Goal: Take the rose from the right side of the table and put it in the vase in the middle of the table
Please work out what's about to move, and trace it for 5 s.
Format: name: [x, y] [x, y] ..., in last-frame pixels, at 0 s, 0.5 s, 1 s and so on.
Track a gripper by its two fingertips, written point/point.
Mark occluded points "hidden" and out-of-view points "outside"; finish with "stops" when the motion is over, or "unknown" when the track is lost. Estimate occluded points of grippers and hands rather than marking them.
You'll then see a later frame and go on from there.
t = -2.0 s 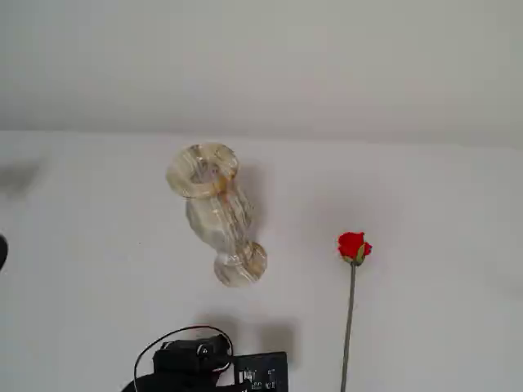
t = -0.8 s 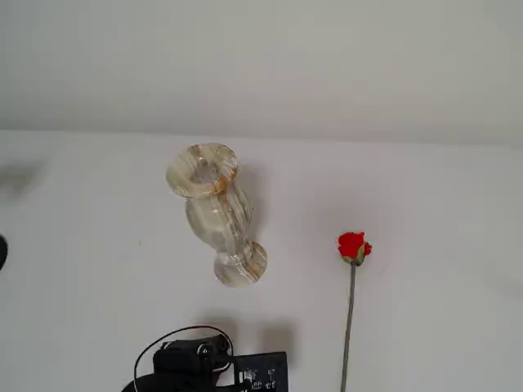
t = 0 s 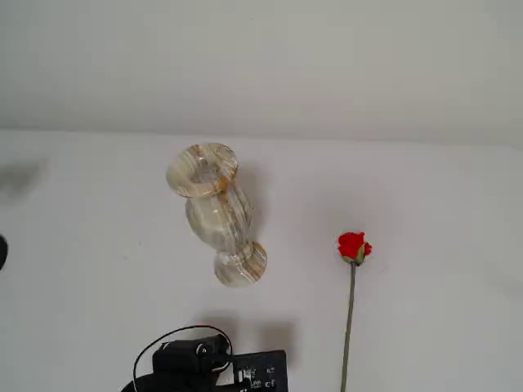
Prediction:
red rose with stem: [351, 296] [351, 296] [351, 296] [351, 296] [351, 296] [351, 296] [348, 296] [333, 301] [345, 267] [334, 189] [211, 94]
black robot gripper: [222, 338]/[218, 343] [219, 314]/[216, 319] [259, 259]/[258, 265] [325, 206]/[317, 217] [365, 227]/[320, 254] [382, 240]/[320, 273] [370, 257]/[324, 280] [320, 273]/[310, 283] [333, 234]/[324, 245] [332, 156]/[324, 166] [205, 57]/[200, 69]

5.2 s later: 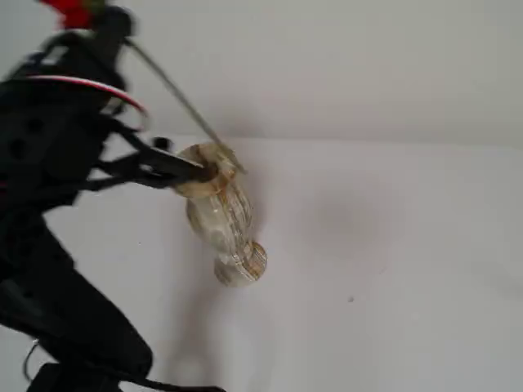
red rose with stem: [136, 59] [106, 64] [157, 76] [197, 79] [207, 119] [211, 144] [221, 140] stops
black robot gripper: [123, 20]/[119, 33] [98, 29]/[95, 42] [158, 48]/[155, 60] [198, 57]/[180, 92] [208, 54]/[173, 123] [161, 43]/[138, 129] [89, 27]/[98, 115] [74, 36]/[109, 105] [74, 93]/[102, 124] [64, 189]/[80, 197] [120, 257]/[132, 266]

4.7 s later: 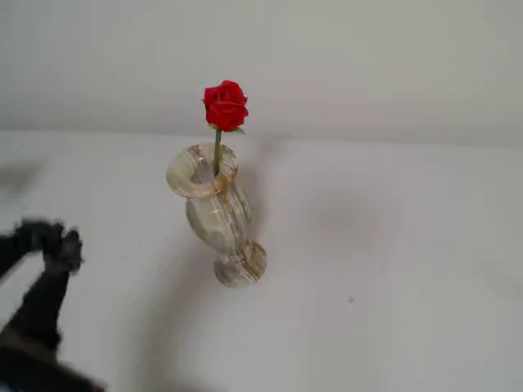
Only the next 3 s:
black robot gripper: [56, 230]/[72, 238] [162, 275]/[172, 286] [232, 315]/[237, 326] [245, 338]/[245, 345] [248, 344]/[248, 350] stops

